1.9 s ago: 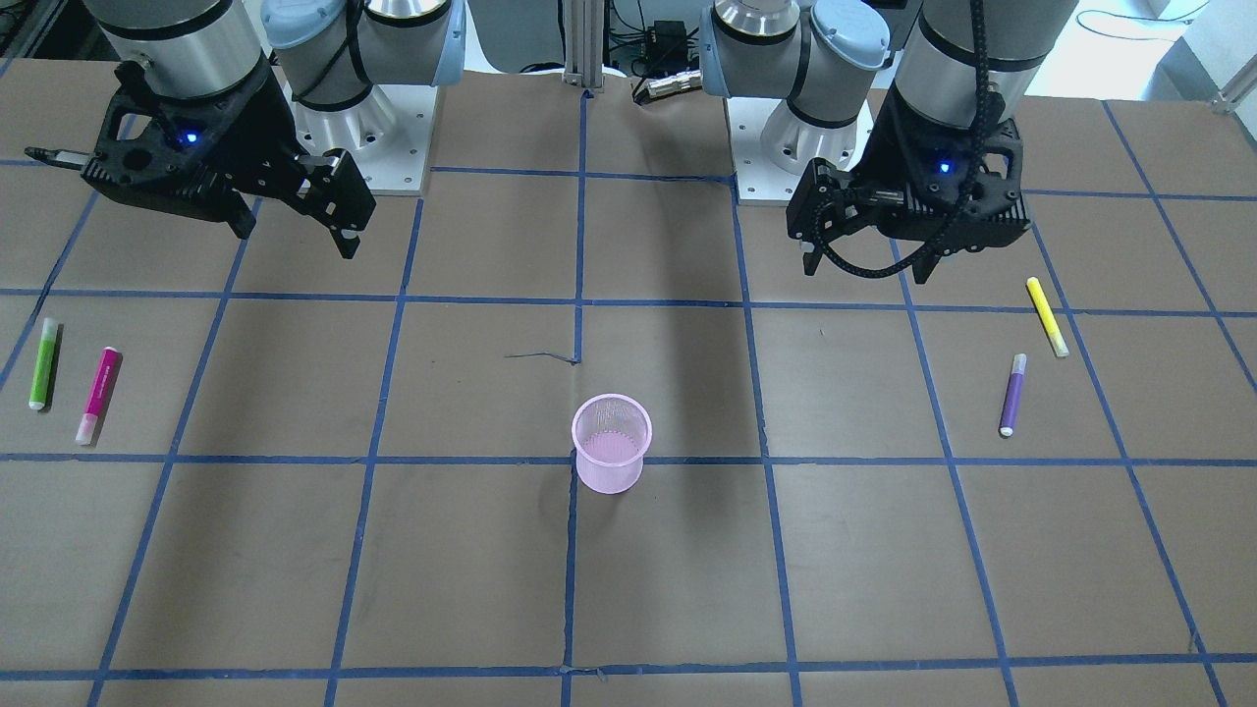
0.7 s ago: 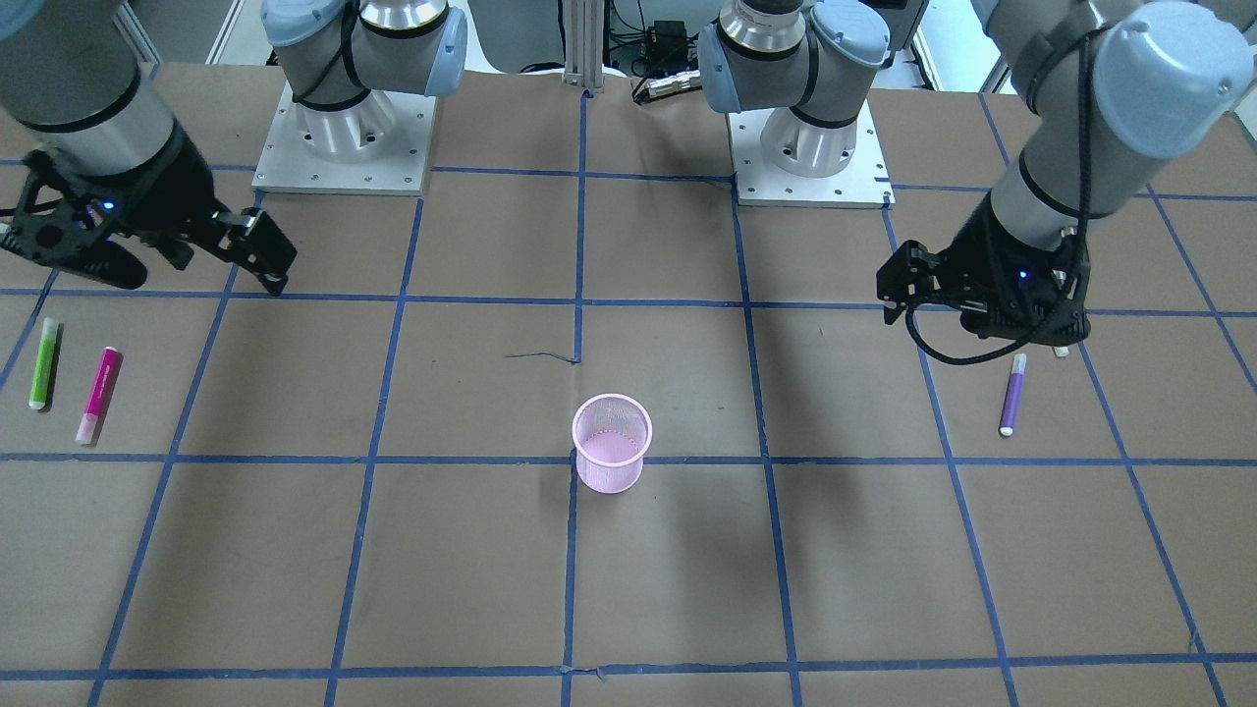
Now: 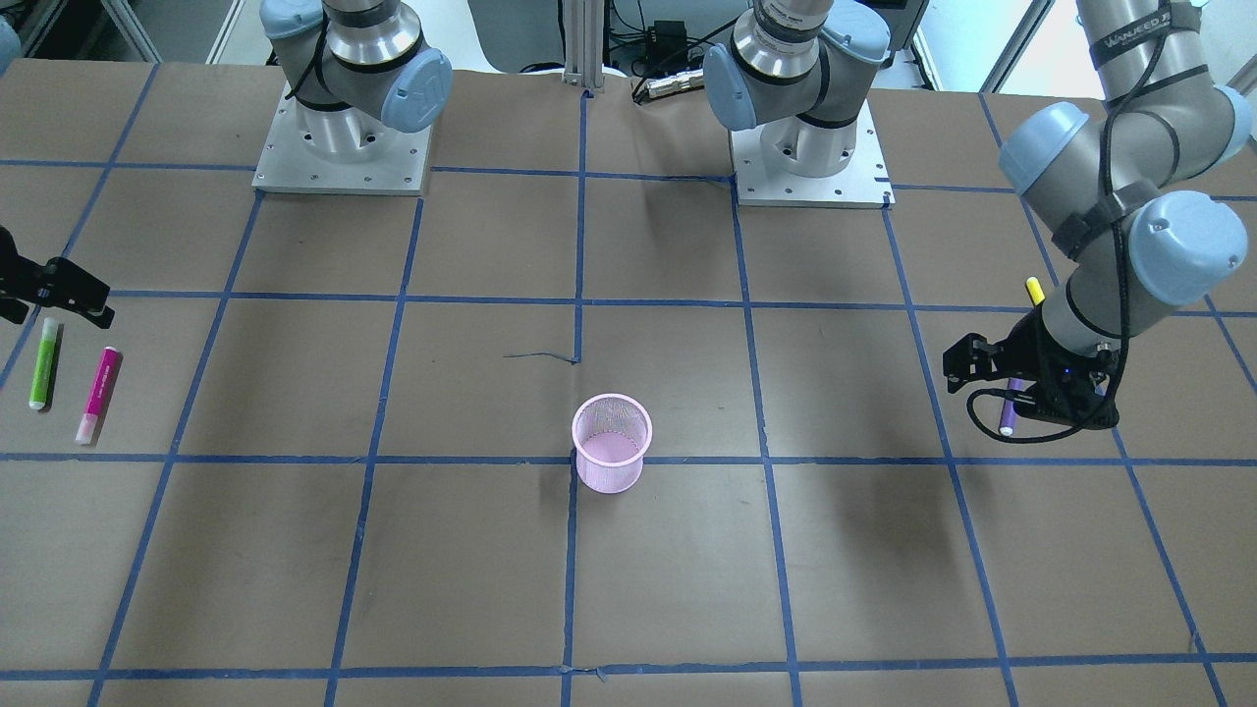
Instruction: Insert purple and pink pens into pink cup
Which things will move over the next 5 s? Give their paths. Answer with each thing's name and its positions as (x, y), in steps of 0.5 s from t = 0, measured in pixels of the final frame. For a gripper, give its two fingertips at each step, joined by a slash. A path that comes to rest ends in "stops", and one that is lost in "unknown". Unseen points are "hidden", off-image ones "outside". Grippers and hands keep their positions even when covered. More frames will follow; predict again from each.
pink pen: (98, 395) (98, 395) (98, 395) (98, 395) (88, 394) (64, 391) (116, 418) (344, 425) (461, 422) (549, 418) (610, 416)
purple pen: (1014, 395) (1014, 395) (1014, 395) (1014, 395) (1014, 395) (1014, 395) (1024, 397) (1030, 398) (1011, 395) (987, 390) (967, 387)
robot's left gripper: (1021, 399)/(950, 386) (1028, 438)/(961, 419) (1037, 440)/(974, 418) (1035, 441)/(973, 418) (1027, 442)/(979, 424) (1013, 439)/(994, 432) (1024, 442)/(1006, 436) (1031, 444)/(1012, 438) (1023, 441)/(1004, 434) (998, 435)/(979, 428) (959, 421)/(939, 413)
robot's right gripper: (108, 322)/(29, 316) (108, 352)/(37, 351) (120, 370)/(56, 367) (128, 372)/(74, 369) (115, 372)/(98, 371) (86, 370)/(73, 368) (143, 395)/(131, 391) (375, 404)/(366, 397) (551, 376)/(544, 368) (614, 374)/(609, 365) (630, 407)/(626, 397)

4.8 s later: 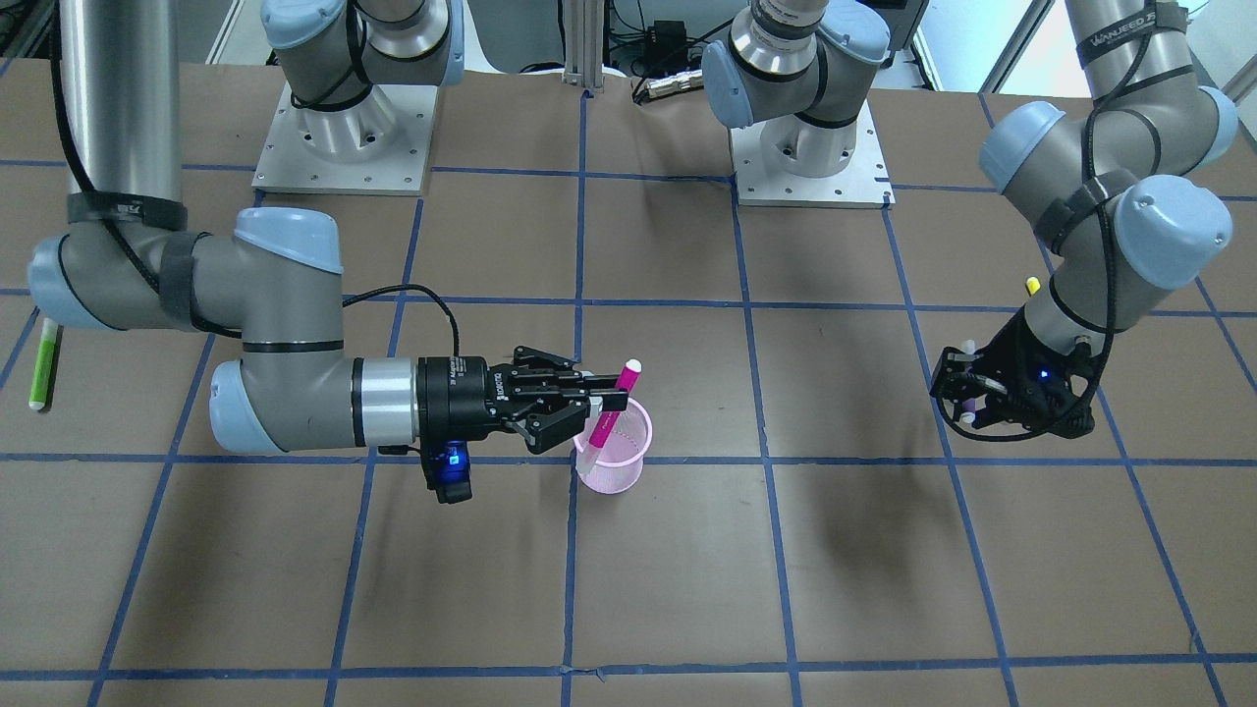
pink pen: (609, 414) (612, 418) (615, 420) (620, 392) (625, 386) (630, 382) (630, 390) (624, 412) (621, 422) stops
purple pen: (970, 387) (960, 386) (951, 385) (951, 383) (951, 384) (951, 384) (943, 384) (928, 383) (866, 389) (764, 401) (662, 412)
robot's left gripper: (970, 426)/(950, 419) (951, 416)/(931, 409) (951, 413)/(931, 406) (952, 410)/(932, 403) (952, 410)/(933, 403) (951, 411)/(932, 404) (951, 411)/(931, 404) (944, 411)/(924, 404) (843, 396)/(821, 387) (654, 384)/(631, 372) (607, 428)/(584, 415)
robot's right gripper: (627, 397)/(623, 387) (630, 418)/(628, 408) (631, 406)/(628, 395) (634, 379)/(631, 369) (638, 372)/(635, 362) (646, 368)/(644, 357) (647, 364)/(645, 350) (627, 396)/(622, 339) (493, 435)/(489, 365) (347, 441)/(333, 368) (250, 401)/(217, 332)

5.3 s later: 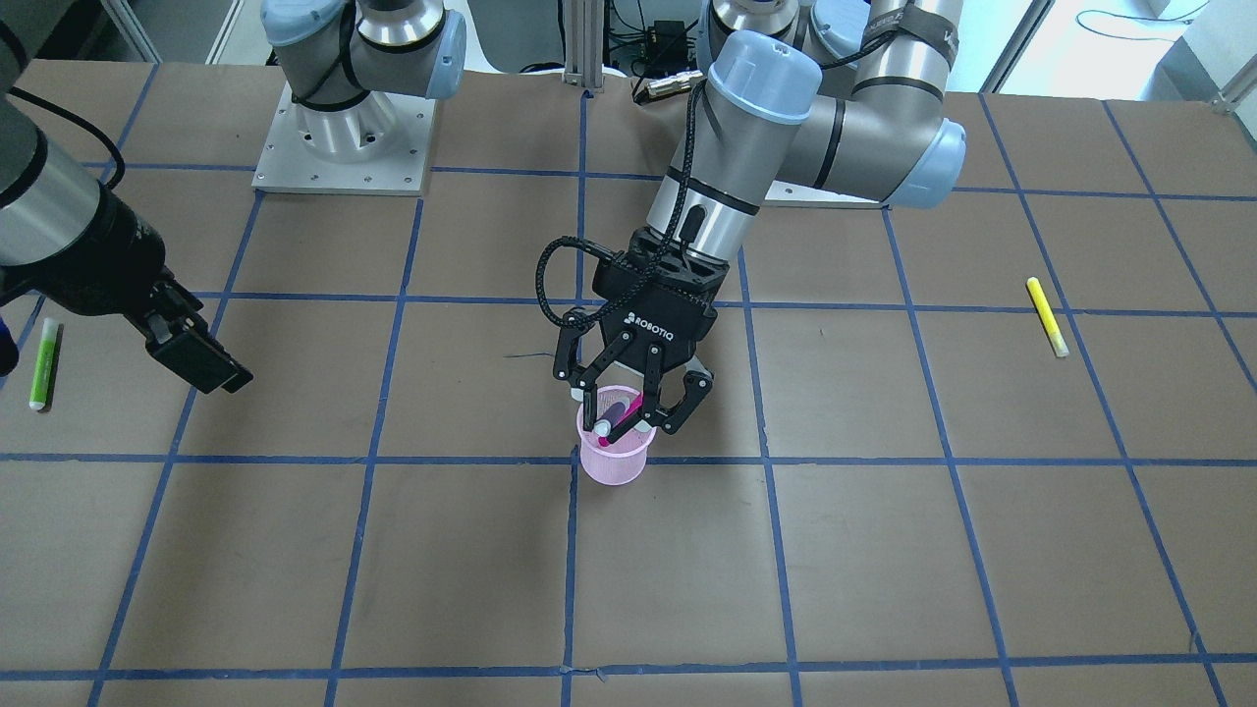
robot's left gripper: (608, 443)/(584, 431) (627, 454)/(603, 445) (629, 455)/(606, 446) (627, 453)/(604, 444) (626, 457)/(604, 448) (625, 459)/(603, 451) (632, 461)/(597, 447) (643, 466)/(595, 449) (729, 445)/(646, 426) (850, 360)/(759, 350) (891, 296)/(796, 289)
robot's right gripper: (241, 383)/(197, 317) (260, 372)/(192, 317) (323, 339)/(238, 302) (350, 305)/(262, 280) (356, 306)/(270, 284) (351, 297)/(264, 275) (353, 292)/(265, 271) (355, 292)/(268, 271) (357, 281)/(270, 261) (396, 263)/(311, 257) (363, 255)/(274, 248)

